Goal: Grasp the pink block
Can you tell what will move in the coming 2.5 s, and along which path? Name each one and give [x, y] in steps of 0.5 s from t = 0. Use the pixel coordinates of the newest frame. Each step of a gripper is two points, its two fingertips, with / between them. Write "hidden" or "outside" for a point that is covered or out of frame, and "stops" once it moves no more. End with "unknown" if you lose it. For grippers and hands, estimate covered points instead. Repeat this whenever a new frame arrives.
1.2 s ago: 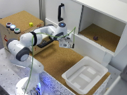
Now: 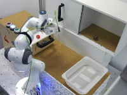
gripper: [50, 30]/[43, 31] [39, 28]/[33, 31] [39, 29]/[33, 32] [40, 31]/[35, 34] [41, 33]/[36, 35] [40, 33]/[37, 35]

